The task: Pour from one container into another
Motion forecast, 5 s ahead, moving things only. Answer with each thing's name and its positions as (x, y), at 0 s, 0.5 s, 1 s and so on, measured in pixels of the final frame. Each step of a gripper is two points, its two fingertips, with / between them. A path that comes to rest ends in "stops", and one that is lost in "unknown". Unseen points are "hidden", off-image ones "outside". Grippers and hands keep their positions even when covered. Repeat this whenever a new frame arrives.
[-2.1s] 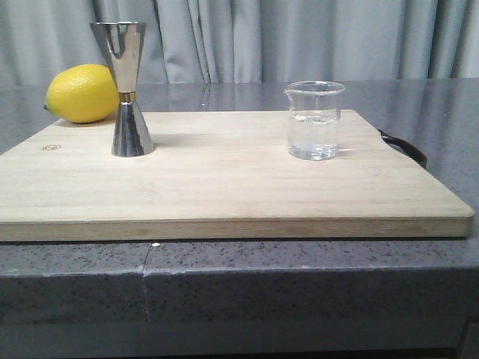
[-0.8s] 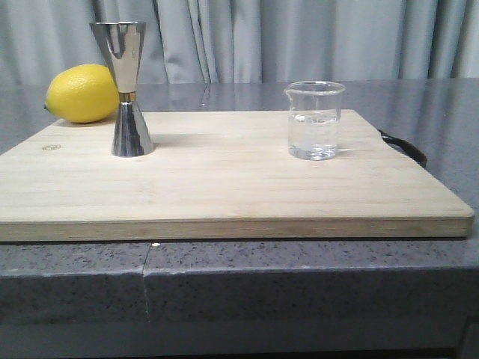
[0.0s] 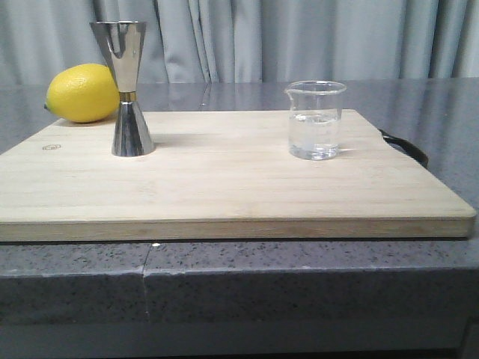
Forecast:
robot's left gripper: outside outside outside outside (18, 111)/(45, 106) (70, 99)/(93, 95) (88, 104)/(109, 100) (105, 96)/(124, 91) (130, 112)/(149, 108) (135, 110)/(150, 107) (140, 106)/(146, 105)
robot's right gripper: outside outside outside (471, 52)/outside (449, 49)/outside (448, 49)/outside (448, 44)/outside (447, 42)/outside (447, 37)/outside (447, 37)/outside (436, 37)/outside

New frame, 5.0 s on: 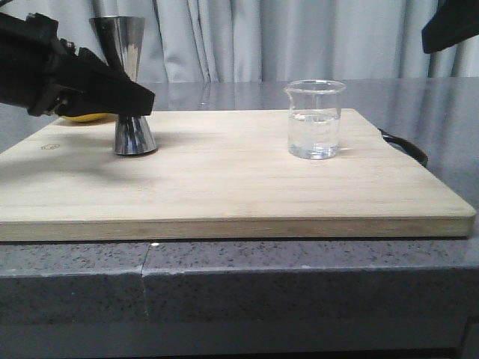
steel double-cone jigger: (126, 85) (133, 51) (132, 37) (132, 37) (132, 39) (132, 43) (132, 45) (131, 47) (130, 55) (132, 57) (145, 58)
small glass beaker: (315, 120) (315, 120) (315, 120) (315, 120) (315, 120) (315, 120) (314, 118) (305, 91) (275, 7) hidden hidden
robot's left gripper: (140, 106)/(146, 105) (145, 64)/(150, 62) (142, 46)/(146, 44) (142, 47)/(146, 45) (142, 47)/(146, 45) (142, 53)/(146, 50) (142, 53)/(146, 51) (142, 53)/(146, 51) (141, 67)/(145, 65) (150, 60)/(152, 59) (164, 67)/(166, 65)
robot's right gripper: (436, 36)/outside (384, 74)/(431, 68) (357, 87)/(403, 80) (320, 107)/(364, 98) (304, 119)/(346, 109) (284, 115)/(325, 106) (276, 116)/(308, 108) (274, 94)/(306, 88) outside outside outside

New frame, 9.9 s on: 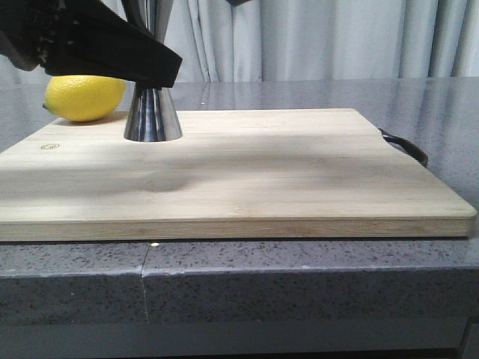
steel double-cone jigger: (150, 61) (149, 62) (149, 62) (149, 62) (149, 62) (149, 62) (148, 62) (148, 59) (155, 48) (153, 69) (139, 82)
small glass beaker: hidden hidden hidden (299, 87) (294, 98) stops
robot's left gripper: (166, 64)/(167, 63) (165, 66)/(166, 65) (165, 66)/(166, 65) (165, 66)/(166, 65) (165, 66)/(166, 65) (165, 66)/(166, 65) (165, 66)/(166, 65) (165, 58)/(167, 57) (173, 57)/(176, 57) (164, 80)/(168, 81) (155, 97)/(159, 98)
robot's right gripper: outside outside (289, 10)/(313, 4) (268, 101)/(289, 95) (262, 102)/(283, 98) (259, 111)/(287, 104) (259, 75)/(295, 69) outside outside stops

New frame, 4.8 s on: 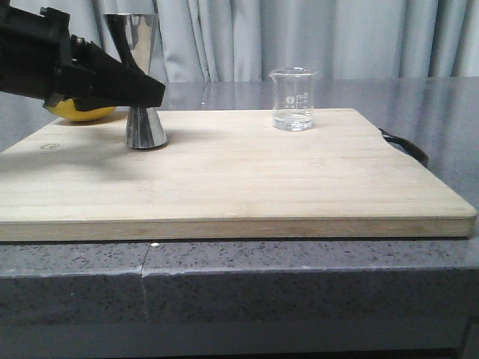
robot's left gripper: (154, 91)/(158, 92) (155, 99)/(159, 100) (155, 99)/(159, 100) (152, 101)/(161, 105) (125, 99)/(133, 102) (19, 25)/(22, 17) outside outside stops

